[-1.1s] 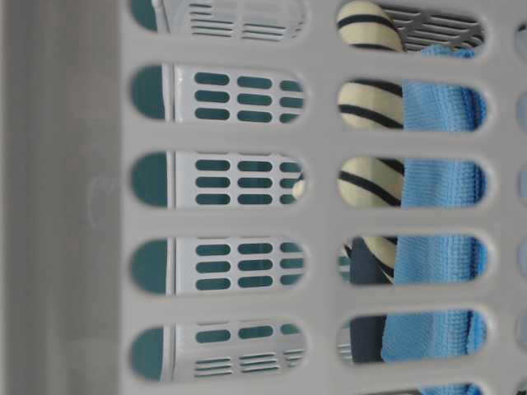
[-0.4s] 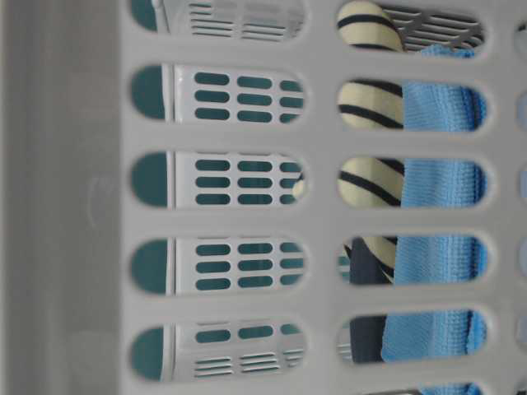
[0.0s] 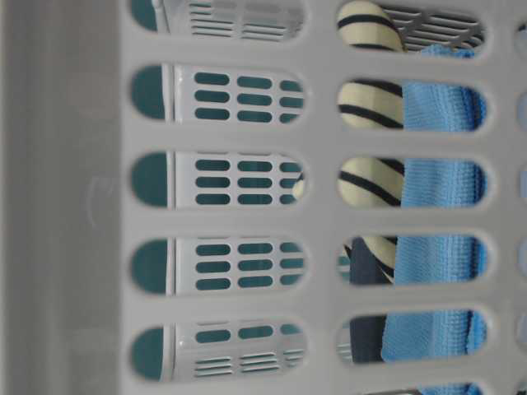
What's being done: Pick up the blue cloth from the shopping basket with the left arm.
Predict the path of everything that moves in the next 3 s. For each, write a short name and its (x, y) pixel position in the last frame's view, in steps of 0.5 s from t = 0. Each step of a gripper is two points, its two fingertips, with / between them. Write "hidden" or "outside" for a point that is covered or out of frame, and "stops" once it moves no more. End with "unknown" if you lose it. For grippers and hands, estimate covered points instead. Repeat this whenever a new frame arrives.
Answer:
blue cloth: (440, 225) (440, 225) (440, 225) (424, 225) (409, 224) hidden hidden
black robot gripper: outside (204, 234)/(181, 303) (402, 239)/(380, 299) (397, 239)/(383, 279) (392, 240)/(386, 260) outside outside

